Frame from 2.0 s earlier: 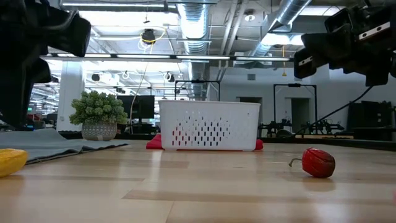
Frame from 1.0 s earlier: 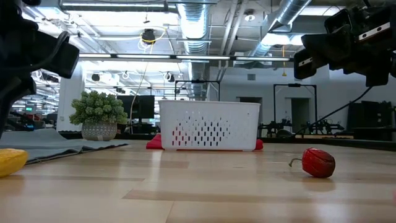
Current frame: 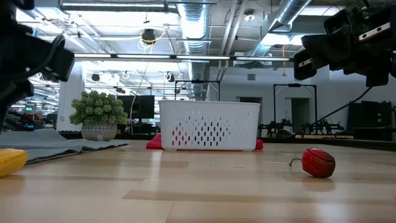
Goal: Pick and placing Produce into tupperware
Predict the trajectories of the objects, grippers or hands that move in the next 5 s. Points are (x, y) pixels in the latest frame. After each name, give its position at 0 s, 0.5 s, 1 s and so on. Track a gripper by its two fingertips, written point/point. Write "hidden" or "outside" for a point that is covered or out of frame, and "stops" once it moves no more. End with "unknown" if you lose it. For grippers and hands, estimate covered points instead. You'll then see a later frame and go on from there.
grey cloth: (46, 146) (52, 145) (53, 145) stops
robot's left gripper: outside outside outside outside (6, 153)/outside (11, 140)/outside (1, 133)/outside (5, 137)/outside (9, 140)/outside (6, 145)/outside (1, 154)/outside

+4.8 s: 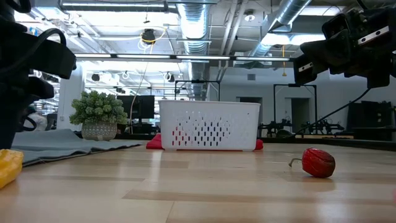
robot's left gripper: (1, 153)/outside outside outside outside (5, 139)/outside outside outside outside outside outside outside
robot's right gripper: (303, 46)/(301, 47) (303, 46)/(301, 47) (305, 45)/(303, 46) (303, 46)/(301, 47) (303, 47)/(301, 48) (299, 55)/(297, 56) stops

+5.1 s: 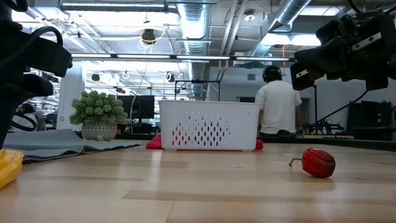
small red cherry: hidden hidden (47, 81) (88, 46) (98, 53) (108, 60) (125, 76) (158, 85) (180, 100) hidden hidden
robot's left gripper: outside outside (81, 61)/(81, 61) (101, 24)/(101, 24) (101, 30)/(101, 30) (113, 46)/(113, 46) (128, 65)/(128, 65) (169, 67)/(169, 67) (191, 98)/(191, 98) (188, 80)/(190, 76) (144, 17)/(142, 10)
robot's right gripper: (297, 55)/(295, 56) (297, 55)/(295, 56) (297, 55)/(295, 56) (295, 56)/(293, 57) (295, 54)/(293, 56) (293, 54)/(291, 56) (292, 55)/(290, 56) (293, 62)/(291, 63) (293, 67)/(292, 69) (293, 64)/(291, 66) (304, 50)/(302, 51)

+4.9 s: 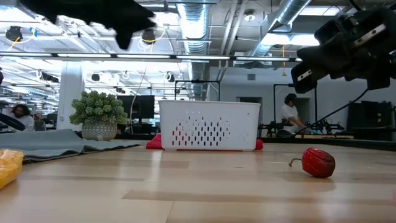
robot's left gripper: (156, 25)/(154, 18) (106, 3)/outside (106, 30)/(101, 25) (104, 26)/(99, 20) (108, 39)/(105, 35) stops
robot's right gripper: (300, 52)/(298, 53) (314, 28)/(312, 29) (307, 29)/(305, 31) (306, 31)/(304, 33) (268, 42)/(267, 43) (328, 58)/(327, 60) outside outside outside outside outside

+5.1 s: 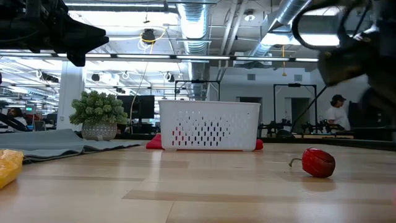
yellow banana: hidden (324, 107) (273, 66) (279, 53) (299, 53) (302, 50) (295, 42) (285, 49) (283, 53) (283, 62) (284, 59)
robot's left gripper: (108, 40)/(105, 35) (108, 40)/(105, 35) (108, 41)/(106, 36) (109, 42)/(106, 37) (108, 55)/(106, 51) (108, 57)/(106, 53) (108, 65)/(105, 61) stops
robot's right gripper: outside (305, 113)/(304, 114) (253, 46)/(252, 48) (272, 25)/(270, 27) (296, 41)/(293, 43) (302, 39)/(300, 42) (288, 37)/(287, 40) (282, 41)/(281, 45) (280, 48)/(280, 51) (280, 56)/(280, 59) (281, 50)/(281, 53)

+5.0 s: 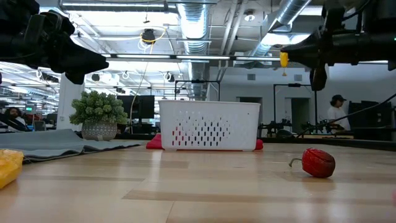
yellow banana: (284, 59) (291, 52) (283, 49) (240, 72) hidden hidden hidden hidden hidden hidden hidden
robot's right gripper: (281, 50)/(281, 53) (288, 39)/(287, 42) (290, 39)/(289, 39) (229, 57)/(229, 57) (199, 91)/(200, 92) (198, 92)/(201, 96) (224, 27)/(222, 35) outside (333, 74)/(328, 82) outside outside

